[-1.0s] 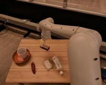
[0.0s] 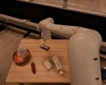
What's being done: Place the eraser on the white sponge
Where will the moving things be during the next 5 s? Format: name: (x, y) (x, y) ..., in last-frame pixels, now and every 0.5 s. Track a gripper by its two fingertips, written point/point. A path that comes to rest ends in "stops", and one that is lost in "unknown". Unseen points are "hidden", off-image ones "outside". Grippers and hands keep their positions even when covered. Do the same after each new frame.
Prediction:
robot's right gripper: (42, 47)/(49, 41) (42, 47)/(49, 41) (42, 47)/(49, 41) (42, 46)/(49, 39) (44, 43)/(49, 37) (44, 46)/(49, 40) (43, 48)/(48, 41) (43, 49)/(48, 43) (43, 50)/(48, 44) (44, 48)/(46, 46) (43, 48)/(43, 48)

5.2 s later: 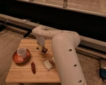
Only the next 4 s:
black rectangular eraser: (42, 49) (43, 52) (44, 53) (44, 53) (43, 56) (44, 60) (46, 62) (47, 63) (49, 63)
robot's right gripper: (42, 49)/(42, 49) (43, 52)/(43, 52) (43, 53)/(44, 52) (43, 53)/(44, 53) (43, 55)/(43, 55) (44, 60)/(45, 59) (45, 63)/(46, 62) (45, 67)/(49, 61) (45, 67)/(51, 59)

